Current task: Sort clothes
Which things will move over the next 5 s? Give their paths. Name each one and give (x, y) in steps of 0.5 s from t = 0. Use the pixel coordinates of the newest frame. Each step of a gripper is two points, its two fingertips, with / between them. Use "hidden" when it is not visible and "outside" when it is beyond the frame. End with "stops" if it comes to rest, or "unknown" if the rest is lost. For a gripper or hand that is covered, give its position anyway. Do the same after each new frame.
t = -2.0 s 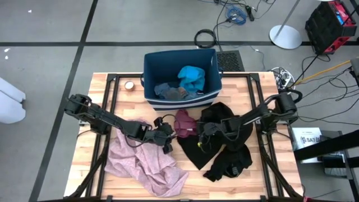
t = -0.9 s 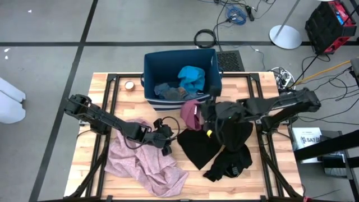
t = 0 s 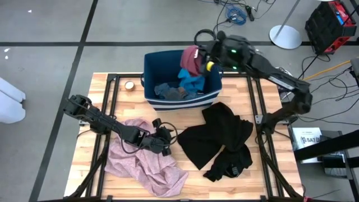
maroon garment: (191, 61) (169, 76) (178, 81) (176, 87) stops
robot's left gripper: (174, 131)/(176, 136) (174, 131)/(175, 136) (174, 131)/(175, 136) (174, 131)/(176, 137) (175, 132)/(176, 138) (172, 143)/(172, 149) (138, 118)/(141, 123) (137, 117)/(139, 122) (136, 118)/(138, 123) (141, 125)/(141, 125) (167, 132)/(167, 132)
robot's right gripper: (195, 50)/(195, 50) (170, 64)/(170, 64) (177, 69)/(179, 65) (201, 73)/(204, 67) (216, 101)/(218, 93) (204, 138)/(204, 132) (203, 141)/(203, 134) stops

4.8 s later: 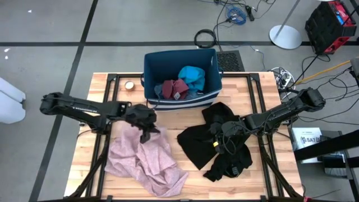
pink towel: (146, 159) (153, 158) (153, 159) (154, 160) (155, 160) (164, 154) (178, 131) (171, 125) (158, 138) (173, 150) (175, 159)
robot's left gripper: (159, 131)/(159, 131) (165, 129)/(165, 129) (164, 128)/(164, 128) (164, 130)/(164, 130) (163, 133)/(163, 133) (161, 137)/(161, 137) (145, 105)/(145, 105) (144, 102)/(144, 102) (140, 111)/(140, 111) (159, 166)/(159, 166) (168, 157)/(168, 157)
robot's right gripper: (203, 141)/(203, 135) (201, 145)/(200, 138) (193, 154)/(191, 147) (186, 144)/(184, 136) (167, 147)/(166, 139) (169, 139)/(169, 139) (206, 101)/(206, 101) (186, 99)/(186, 99) (160, 116)/(160, 116) (186, 151)/(186, 151) (183, 137)/(183, 137)

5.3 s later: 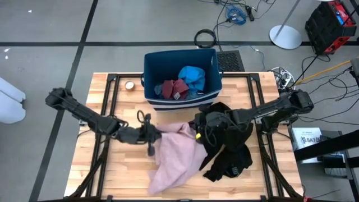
pink towel: (177, 157) (177, 155) (177, 155) (177, 156) (176, 156) (175, 157) (175, 158) (174, 158) (174, 159) (175, 155) (178, 146)
robot's left gripper: (168, 134)/(168, 134) (166, 138)/(166, 139) (164, 141)/(165, 146) (148, 143)/(149, 148) (168, 132)/(168, 139) (174, 140)/(172, 150) (173, 136)/(173, 147) (172, 141)/(170, 151) (172, 143)/(171, 147) (172, 141)/(172, 142) (170, 129)/(170, 131)
robot's right gripper: (185, 124)/(185, 124) (189, 124)/(189, 124) (191, 124)/(191, 124) (190, 127)/(190, 127) (189, 127)/(189, 127) (190, 127)/(190, 127) (190, 128)/(190, 128) (190, 128)/(190, 128) (189, 129)/(189, 129) (191, 131)/(191, 131) (205, 127)/(204, 125)

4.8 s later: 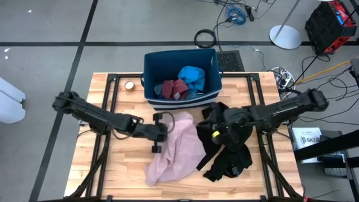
pink towel: (177, 150) (179, 140) (170, 108) (151, 64) (170, 56) (186, 71) (185, 82) (184, 84) (187, 85) (187, 81) (184, 78)
robot's left gripper: (171, 133)/(171, 134) (171, 128)/(171, 130) (161, 106)/(161, 108) (135, 49)/(136, 51) (157, 27)/(158, 29) (180, 66)/(181, 67) (162, 86)/(162, 87) (172, 83)/(172, 84) (176, 87)/(176, 89) (172, 78)/(173, 81) (169, 69)/(170, 71)
robot's right gripper: (197, 126)/(197, 125) (211, 129)/(210, 127) (208, 131)/(208, 129) (208, 131)/(208, 128) (207, 127)/(207, 125) (210, 128)/(210, 126) (209, 128)/(209, 125) (208, 125)/(208, 122) stops

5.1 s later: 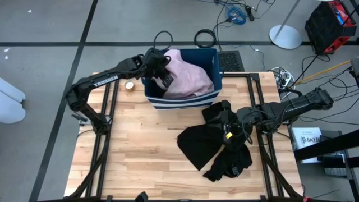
robot's left gripper: (168, 70)/(170, 72) (172, 79)/(175, 82) (172, 67)/(177, 73) (169, 60)/(174, 66) (177, 75)/(181, 83) (180, 113)/(182, 123) (182, 138)/(183, 148) (187, 133)/(187, 144) (186, 136)/(187, 147) (187, 129)/(188, 139) (187, 129)/(188, 139)
robot's right gripper: (208, 125)/(208, 122) (208, 125)/(208, 122) (208, 125)/(208, 122) (208, 125)/(208, 122) (210, 123)/(210, 121) (214, 133)/(213, 131) (222, 161)/(222, 158) (229, 180)/(229, 177) (231, 184)/(227, 177) (237, 181)/(231, 171) (244, 186)/(239, 177)

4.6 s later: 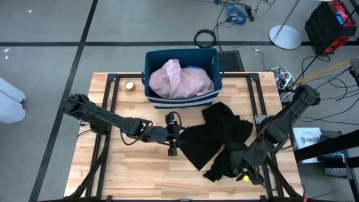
robot's left gripper: (187, 128)/(188, 139) (187, 130)/(188, 140) (187, 132)/(188, 142) (188, 133)/(188, 143) (188, 133)/(188, 143) (188, 133)/(188, 143) (188, 133)/(187, 143) (187, 133)/(187, 143) (187, 133)/(187, 143) (190, 139)/(189, 149) (189, 159)/(181, 170)
robot's right gripper: (238, 181)/(232, 171) (243, 188)/(238, 178) (241, 188)/(236, 179) (241, 183)/(237, 174) (235, 180)/(231, 171) (232, 178)/(228, 169) (234, 175)/(231, 166) (238, 171)/(234, 162) (239, 166)/(239, 166) (233, 165)/(233, 165) (223, 159)/(223, 159)

